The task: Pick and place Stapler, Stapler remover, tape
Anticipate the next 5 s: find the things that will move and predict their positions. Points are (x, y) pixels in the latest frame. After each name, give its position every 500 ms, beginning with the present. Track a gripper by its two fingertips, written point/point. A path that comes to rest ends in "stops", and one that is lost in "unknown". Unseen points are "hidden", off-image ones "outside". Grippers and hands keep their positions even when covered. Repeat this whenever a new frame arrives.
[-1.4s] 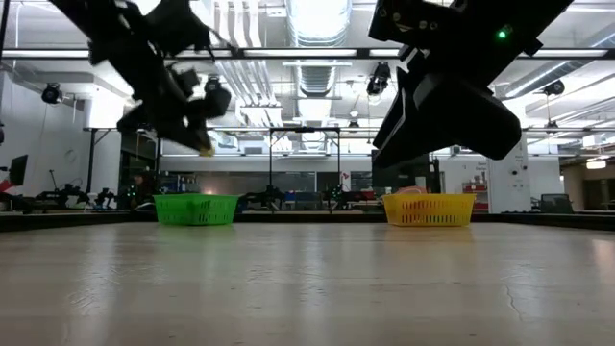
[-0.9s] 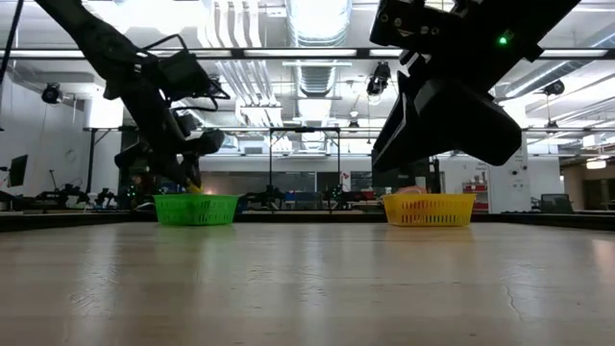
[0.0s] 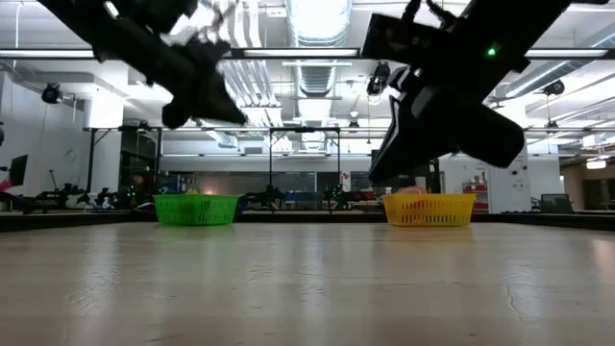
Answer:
robot's left gripper: (237, 122)/(240, 119) (233, 42)/(233, 41) (185, 38)/(183, 35) (170, 58)/(167, 55) (146, 61)/(143, 58) (125, 58)/(122, 56) (124, 77)/(120, 75) stops
robot's right gripper: (371, 177)/(371, 176) (371, 143)/(371, 143) (419, 102)/(419, 102) (421, 82)/(421, 82) (470, 87)/(470, 87) (492, 85)/(491, 85) (505, 78)/(505, 78) stops

